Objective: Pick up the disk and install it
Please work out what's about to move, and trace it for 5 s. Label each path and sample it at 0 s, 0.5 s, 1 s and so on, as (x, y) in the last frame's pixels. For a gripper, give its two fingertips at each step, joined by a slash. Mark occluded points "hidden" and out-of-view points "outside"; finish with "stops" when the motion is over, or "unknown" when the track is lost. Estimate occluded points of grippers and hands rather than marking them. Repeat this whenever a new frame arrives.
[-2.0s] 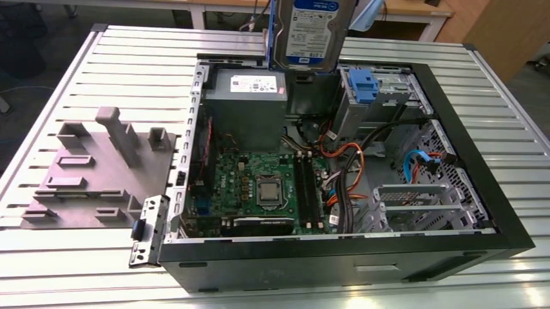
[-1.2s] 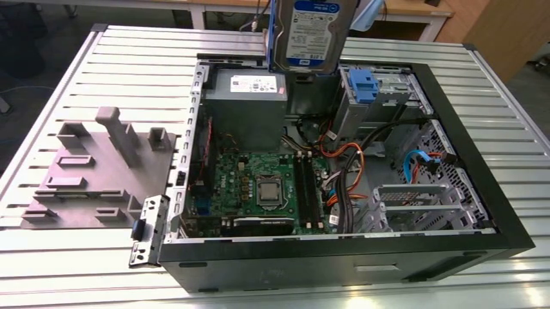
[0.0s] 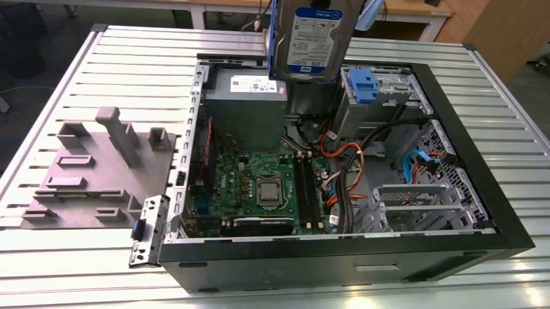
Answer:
hard disk in blue caddy: (313, 31) (314, 34) (315, 38) (316, 41) (318, 45) (319, 48) (320, 51) (321, 55) (322, 58) (323, 61) (324, 65)
gripper: outside/(315, 9) (314, 1)/(316, 13) (315, 5)/(318, 16) (316, 8)/(319, 20) (317, 11)/(320, 24) (318, 14)/(321, 27) (319, 17)/(322, 30) (320, 21)/(323, 34) (321, 24)/(325, 38) (323, 28)/(326, 42) (324, 32)/(327, 46)

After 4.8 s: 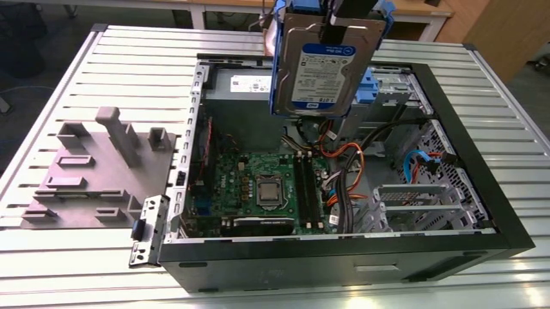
hard disk in blue caddy: (323, 64) (324, 68) (326, 71) (327, 75) (328, 79) (330, 83) (331, 86) (332, 90) (333, 92) (333, 95) (334, 97)
gripper: (323, 30)/(327, 45) (324, 34)/(328, 48) (326, 37)/(329, 52) (327, 41)/(331, 57) (328, 46)/(332, 62) (330, 49)/(333, 66) (331, 54)/(335, 70) (332, 57)/(336, 74) (333, 61)/(337, 78) stops

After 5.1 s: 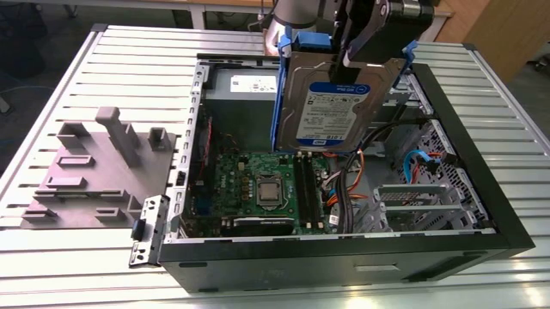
hard disk in blue caddy: (334, 97) (340, 97) (348, 98) (355, 98) (360, 99) (365, 103) (368, 108) (372, 112) (376, 116) (380, 120) (385, 122)
gripper: (334, 64)/(339, 82) (338, 64)/(343, 82) (347, 64)/(352, 82) (354, 64)/(359, 82) (360, 65)/(366, 82) (364, 68)/(370, 87) (368, 74)/(374, 93) (371, 79)/(377, 98) (375, 82)/(382, 101) (381, 85)/(388, 105) (386, 88)/(393, 108)

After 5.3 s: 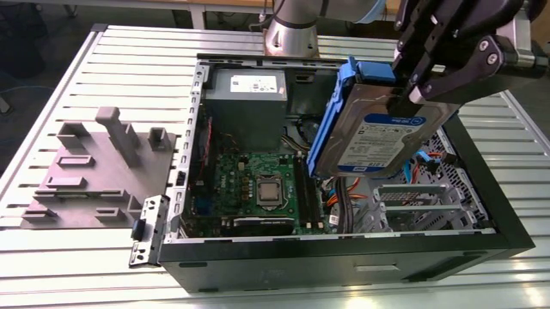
hard disk in blue caddy: (388, 124) (394, 127) (400, 130) (407, 133) (411, 135) (413, 136) (415, 137) (416, 137) (418, 138) (422, 139) (429, 139)
gripper: (390, 90)/(397, 110) (396, 93)/(404, 114) (403, 97)/(411, 118) (411, 100)/(420, 121) (417, 102)/(426, 124) (417, 102)/(426, 124) (417, 103)/(426, 124) (418, 104)/(427, 126) (421, 105)/(430, 126) (425, 106)/(435, 127) (430, 106)/(440, 128)

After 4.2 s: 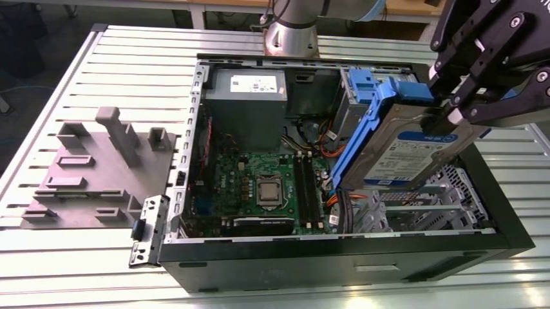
hard disk in blue caddy: (418, 138) (425, 139) (431, 140) (438, 141) (442, 144) (446, 147) (451, 151) (455, 154) (461, 156) (468, 157) (476, 157)
gripper: (422, 106)/(432, 127) (427, 106)/(437, 127) (432, 107)/(442, 128) (442, 107)/(452, 128) (450, 109)/(460, 130) (454, 115)/(465, 137) (458, 119)/(470, 142) (463, 121)/(475, 144) (470, 122)/(482, 144) (478, 123)/(490, 145) (486, 123)/(499, 145)

